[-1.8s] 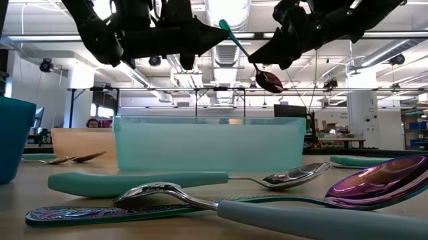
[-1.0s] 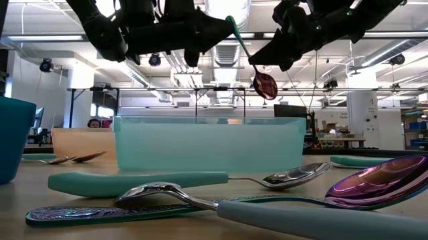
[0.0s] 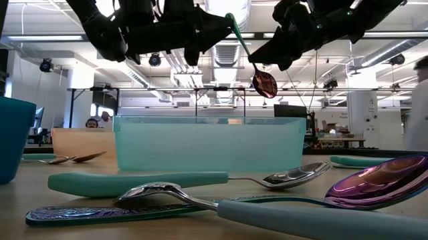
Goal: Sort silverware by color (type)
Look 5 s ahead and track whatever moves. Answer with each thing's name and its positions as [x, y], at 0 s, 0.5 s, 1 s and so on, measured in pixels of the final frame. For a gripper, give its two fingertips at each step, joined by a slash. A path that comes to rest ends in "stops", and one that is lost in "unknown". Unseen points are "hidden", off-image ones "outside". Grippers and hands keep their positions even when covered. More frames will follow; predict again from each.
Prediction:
iridescent spoon with green-tinted handle: [254, 63] [253, 61] [253, 60] [248, 68] [243, 77] [252, 53] hidden hidden hidden hidden hidden
robot's left gripper: [230, 31]/[232, 24] [232, 26]/[233, 19] [237, 24]/[237, 24] [236, 28]/[236, 28] [235, 52]/[235, 52] outside outside outside outside outside [62, 86]/[63, 83]
robot's right gripper: [248, 59]/[248, 59] [247, 56]/[247, 56] [246, 55]/[246, 55] [246, 55]/[247, 58] [254, 55]/[256, 59] [257, 75]/[259, 77] [256, 87]/[258, 89] [257, 88]/[259, 90] [258, 89]/[260, 91] [258, 89]/[260, 91] [261, 92]/[265, 94]

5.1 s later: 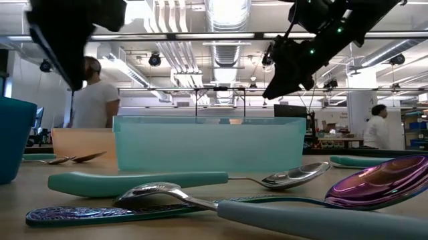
robot's left gripper: [79, 89]/[82, 87] [118, 96]/[120, 96] [138, 97]/[139, 97] [137, 104]/[137, 104] [172, 102]/[172, 101] [190, 98]/[188, 99] [208, 130]/[207, 131] [205, 149]/[204, 150] [202, 153]/[201, 155] [187, 162]/[187, 163] [196, 149]/[196, 149]
robot's right gripper: [264, 97]/[268, 98] [276, 109]/[282, 110] [279, 111]/[285, 112] [281, 112]/[288, 113] stops

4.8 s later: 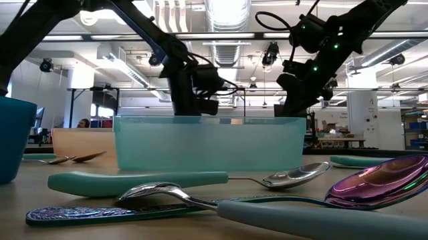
gray-handled spoon: hidden hidden hidden hidden [174, 116] [149, 111] hidden hidden hidden hidden hidden
robot's left gripper: [192, 154]/[192, 154] [195, 152]/[195, 153] [194, 163]/[194, 164] [197, 158]/[197, 158] [191, 131]/[191, 130] [151, 104]/[152, 103] [123, 125]/[124, 125] [135, 125]/[137, 125] [185, 95]/[187, 91] [187, 62]/[189, 58] [186, 57]/[189, 54]
robot's right gripper: [283, 113]/[289, 113] [283, 113]/[289, 113] [283, 113]/[289, 113] [283, 113]/[289, 113] [284, 114]/[289, 113] [286, 115]/[291, 115] [286, 116]/[292, 115] [293, 120]/[298, 120] [321, 135]/[327, 137] [371, 137]/[369, 140] [406, 140]/[401, 142]

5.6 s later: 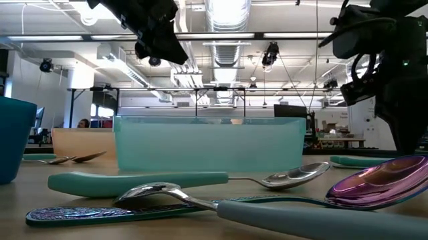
teal-handled spoon: [380, 162] [380, 162] [380, 162] [318, 113] [257, 65] [220, 45] [213, 46] [214, 47] [209, 64] [202, 86] [222, 133]
robot's left gripper: [183, 64]/[185, 61] [182, 65]/[185, 62] [180, 74]/[183, 70] [195, 61]/[196, 55] [202, 40]/[201, 34] [216, 32]/[216, 26] [215, 32]/[214, 29] [215, 33]/[214, 30] [214, 57]/[214, 55] [211, 75]/[212, 72] [208, 85]/[209, 81]
robot's right gripper: [411, 154]/[407, 154] [408, 165]/[407, 165] [405, 165]/[405, 165] [323, 119]/[323, 119] [241, 50]/[242, 50] [215, 57]/[216, 57] [214, 52]/[214, 52] [218, 58]/[222, 58] [261, 68]/[263, 69] [319, 113]/[321, 110] [342, 127]/[340, 125]

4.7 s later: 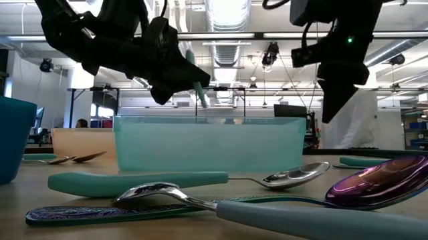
teal-handled spoon: [200, 93] [237, 161] [237, 164] [237, 164] [237, 164] [237, 164] [225, 164] [224, 164] stops
iridescent spoon with blue-tinted handle: [395, 165] [395, 165] [395, 165] [395, 165] [395, 165] [394, 163] [381, 133] [353, 108] [325, 82] [297, 57] [299, 57]
translucent mint plastic bin: [209, 143] [209, 143] [209, 143] [209, 143] [209, 143] [208, 143] [188, 143] [187, 143] stops
robot's left gripper: [208, 83]/[209, 79] [208, 86]/[208, 81] [212, 73]/[212, 67] [219, 48]/[217, 40] [219, 15]/[216, 3] [214, 34]/[212, 22] [211, 32]/[208, 21] [252, 14]/outside [267, 5]/outside [261, 28]/[261, 10] [268, 16]/outside
robot's right gripper: [327, 122]/[327, 119] [364, 130]/[360, 129] [410, 146]/[405, 145] outside/[427, 162] outside/[425, 175] outside [352, 125]/[351, 125] [283, 49]/[282, 50] [274, 31]/[274, 32] [274, 28]/[274, 29] [276, 28]/[275, 29]

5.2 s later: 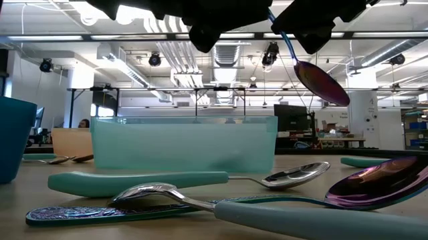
teal-handled spoon: [221, 163] [221, 163] [208, 163] [196, 163] [191, 163] stops
iridescent spoon with blue-tinted handle: [300, 57] [298, 55] [250, 36] [202, 18] hidden hidden hidden hidden hidden hidden hidden
translucent mint plastic bin: [184, 143] [184, 143] [173, 143] [162, 143] [158, 143] stops
robot's left gripper: [268, 12]/[270, 2] [270, 4]/[271, 2] [263, 25]/[264, 23] [207, 10]/[207, 8] outside outside outside outside outside outside outside
robot's right gripper: [276, 28]/[276, 29] [276, 27]/[275, 29] [287, 36]/[281, 49] [319, 34]/[311, 49] [326, 49]/[320, 60] [321, 53]/[317, 62] [331, 56]/[327, 66] outside outside outside outside

